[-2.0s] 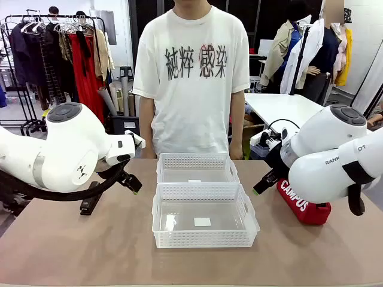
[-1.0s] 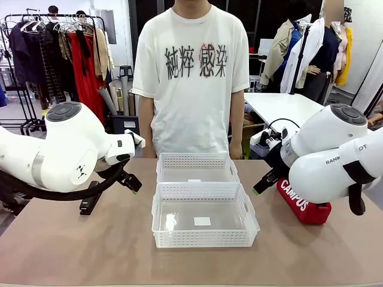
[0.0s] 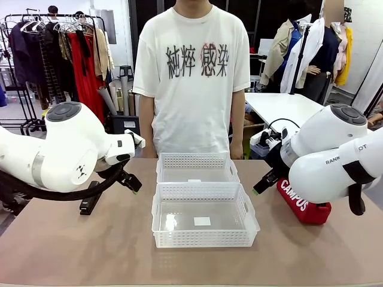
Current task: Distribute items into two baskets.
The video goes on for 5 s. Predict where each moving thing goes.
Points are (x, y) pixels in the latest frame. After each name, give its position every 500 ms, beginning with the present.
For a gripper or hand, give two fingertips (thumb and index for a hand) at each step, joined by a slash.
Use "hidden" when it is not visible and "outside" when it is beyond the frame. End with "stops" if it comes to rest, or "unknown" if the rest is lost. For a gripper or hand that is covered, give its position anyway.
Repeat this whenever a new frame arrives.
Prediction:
robot's left gripper: (137, 192)/(117, 180) (137, 192)/(117, 180) (149, 191)/(129, 179) (155, 177)/(137, 166) (158, 182)/(140, 170) (159, 185)/(141, 173) (162, 173)/(146, 172) (165, 140)/(153, 155) (161, 133)/(151, 149) (159, 129)/(152, 149) (141, 103)/(142, 133)
robot's right gripper: (272, 179)/(255, 192) (272, 179)/(255, 192) (267, 181)/(249, 191) (265, 173)/(246, 179) (265, 174)/(246, 180) (264, 176)/(245, 181) (252, 177)/(231, 172) (245, 155)/(229, 135) (247, 147)/(233, 124) (247, 143)/(235, 118) (253, 115)/(251, 82)

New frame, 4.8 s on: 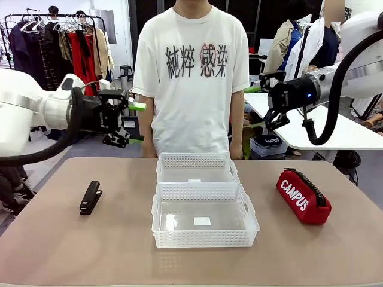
hand on the right: (230, 159)/(234, 165) (231, 159)/(235, 165) (232, 159)/(235, 164) (232, 156)/(235, 162) (232, 154)/(234, 159) (234, 149)/(235, 155) (237, 139)/(239, 150) (260, 147)/(282, 158) (260, 149)/(285, 163) stops
robot's left gripper: (147, 112)/(145, 140) (137, 95)/(138, 126) (133, 87)/(135, 118) stops
robot's right gripper: (250, 126)/(244, 95) (256, 106)/(257, 72) (262, 106)/(266, 73) stops

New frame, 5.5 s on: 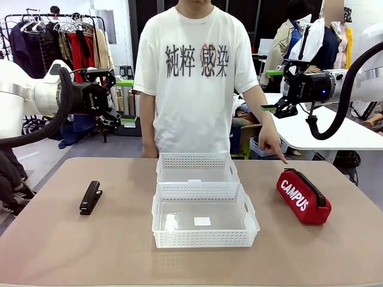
hand on the right: (262, 149)/(287, 164) (262, 149)/(287, 164) (261, 149)/(286, 163) (261, 149)/(286, 163) (260, 149)/(285, 163) (260, 148)/(284, 162) (259, 148)/(283, 162) (258, 147)/(282, 162) (257, 148)/(280, 162) stops
robot's right gripper: (262, 107)/(267, 74) (262, 107)/(267, 74) (262, 107)/(267, 74) (266, 121)/(260, 93) (291, 138)/(272, 120) (321, 154)/(297, 150) (325, 158)/(300, 155) (324, 168)/(299, 166) (318, 177)/(295, 176) (315, 184)/(292, 182) (312, 188)/(295, 187)

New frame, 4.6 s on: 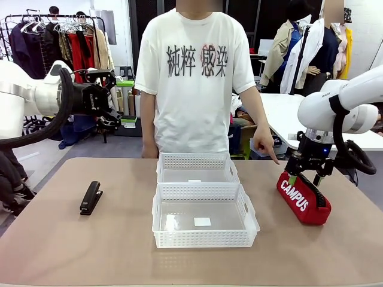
red CAMPUS pencil case: (303, 197) (303, 197) (304, 196) (301, 187) (291, 159) (287, 132) (292, 108) (296, 91) stops
hand on the right: (257, 149)/(279, 164) (257, 149)/(279, 165) (257, 150)/(279, 165) (257, 150)/(279, 165) (257, 150)/(279, 164) (257, 149)/(278, 163) (237, 155)/(245, 160) (231, 157)/(234, 161) (232, 149)/(234, 156) (226, 144)/(232, 159) (222, 142)/(230, 161)
robot's right gripper: (315, 185)/(292, 183) (311, 188)/(296, 187) (306, 187)/(303, 187) (305, 182)/(303, 182) (294, 149)/(292, 148) (289, 118)/(285, 118) (296, 97)/(292, 97) (300, 76)/(297, 76) stops

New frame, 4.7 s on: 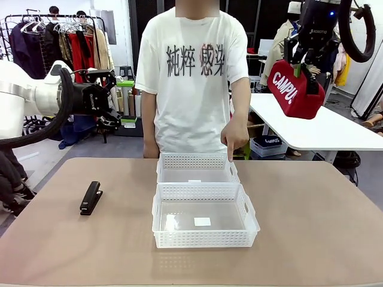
red CAMPUS pencil case: (296, 90) (296, 90) (296, 90) (296, 90) (290, 89) (272, 93) (251, 104) (230, 114) (224, 124) (223, 128) (223, 129)
hand on the left: (158, 161)/(154, 169) (158, 161)/(154, 169) (159, 161)/(155, 169) (160, 161)/(155, 169) (160, 161)/(155, 169) (161, 153)/(157, 161) (168, 132)/(162, 139) (175, 112)/(168, 118) (185, 100)/(174, 75) (183, 106)/(174, 81) (180, 105)/(171, 78)
hand on the right: (223, 143)/(230, 161) (222, 142)/(230, 161) (220, 142)/(229, 161) (219, 142)/(229, 161) (219, 144)/(228, 163) (219, 143)/(228, 161) (222, 140)/(230, 151) (224, 136)/(232, 141) (236, 136)/(241, 143) outside outside
robot's right gripper: (300, 77)/(296, 77) (300, 77)/(296, 77) (300, 77)/(296, 77) (300, 77)/(296, 77) (295, 77)/(291, 77) (276, 76)/(274, 76) (253, 84)/(252, 85) (231, 102)/(231, 104) (226, 116)/(227, 118) stops

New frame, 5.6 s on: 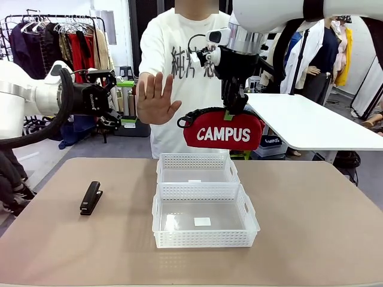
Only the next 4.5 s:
red CAMPUS pencil case: (223, 129) (223, 129) (223, 129) (223, 129) (223, 129) (220, 135) (213, 148) (212, 168) (215, 189) (211, 198)
hand on the left: (181, 102)/(171, 75) (181, 94)/(169, 68) (169, 148)/(164, 166) (170, 151)/(166, 175) (171, 148)/(168, 172) (174, 149)/(172, 173) (172, 151)/(171, 175) (173, 151)/(171, 175) (175, 151)/(173, 176) (175, 152)/(174, 176)
robot's right gripper: (226, 119)/(227, 120) (226, 119)/(227, 120) (226, 119)/(227, 120) (226, 119)/(227, 120) (226, 119)/(227, 120) (224, 122)/(225, 124) (214, 136)/(215, 138) (213, 158)/(214, 159) (217, 179)/(218, 180) (212, 189)/(212, 191)

